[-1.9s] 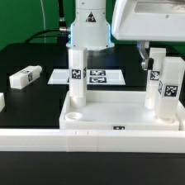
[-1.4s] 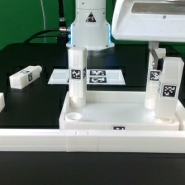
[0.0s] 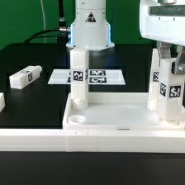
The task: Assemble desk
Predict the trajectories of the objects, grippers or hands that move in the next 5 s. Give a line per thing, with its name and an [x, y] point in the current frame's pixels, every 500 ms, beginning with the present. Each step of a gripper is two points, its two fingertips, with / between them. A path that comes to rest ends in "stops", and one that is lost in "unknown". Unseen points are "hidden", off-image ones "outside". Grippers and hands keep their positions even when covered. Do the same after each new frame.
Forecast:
gripper: [168, 69]/[177, 73] [160, 68]/[183, 75] [154, 70]/outside [152, 71]/outside [162, 72]/[181, 73] [162, 72]/[181, 73] [166, 71]/[182, 74] [174, 72]/[183, 75] [165, 70]/outside [159, 70]/outside [157, 71]/outside

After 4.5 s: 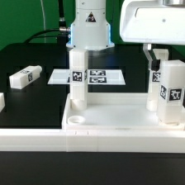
white desk top: [123, 116] [122, 116] [122, 116] [122, 117] [123, 117] [123, 117] [123, 117] [123, 117] [123, 117] [122, 117] [118, 116]
gripper: [159, 70]/outside [157, 71]/outside [163, 71]/outside [166, 71]/[183, 72] [167, 71]/[183, 73] [169, 71]/[182, 74] [165, 70]/outside [156, 71]/outside [153, 72]/outside [152, 73]/outside [162, 74]/[180, 74]

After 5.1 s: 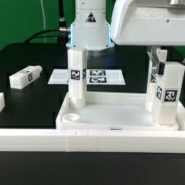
white desk top: [118, 115] [119, 116] [120, 116] [121, 116] [122, 116] [122, 116] [122, 116] [121, 116] [120, 116] [119, 115] [122, 116]
gripper: [162, 74]/[179, 74] [160, 73]/[178, 74] [161, 73]/[178, 76] [165, 73]/[180, 77] [154, 72]/outside [154, 74]/outside [154, 75]/outside [159, 75]/[180, 75] [161, 75]/[178, 76] [161, 75]/[179, 77] [166, 74]/[182, 77]

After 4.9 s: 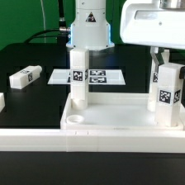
white desk leg: [169, 95] [171, 95] [171, 95] [171, 95] [171, 95] [172, 95] [170, 94] [167, 93] [164, 92] [164, 90] [165, 89]
white desk top: [122, 116] [122, 116] [122, 116] [122, 116] [122, 116] [121, 115] [119, 112] [117, 112] stops
gripper: [165, 74]/[182, 77] [168, 74]/[182, 78] [155, 75]/outside [156, 76]/outside [156, 77]/outside [163, 77]/[183, 77] [165, 76]/[182, 77] [159, 75]/[178, 78] [146, 75]/[164, 79] [117, 44]/[154, 47] [103, 40]/[139, 43]

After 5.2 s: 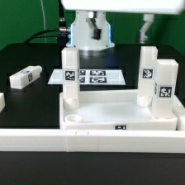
gripper: [100, 40]/[137, 42] [32, 33]/[62, 34] [31, 34]/[62, 35] [2, 45]/[28, 47] [8, 45]/[33, 46] [6, 54]/[28, 57] [7, 56]/[29, 58] [6, 58]/[28, 59] [9, 60]/[31, 60] [10, 65]/[32, 66] [10, 69]/[32, 70]

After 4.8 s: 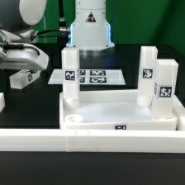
white desk leg: [25, 77] [25, 77] [25, 77] [25, 77] [25, 76] [24, 70] [26, 60] [25, 60] [23, 60] [21, 60] [24, 61]
gripper: [11, 70]/[32, 71] [8, 69]/[30, 72] [7, 71]/[28, 74] [9, 73]/[27, 76] [14, 74]/[23, 76] [16, 61]/[26, 62] [14, 57]/[24, 58] [17, 47]/[29, 47] [13, 51]/[25, 51] [7, 46]/[20, 47] [18, 43]/[33, 43]

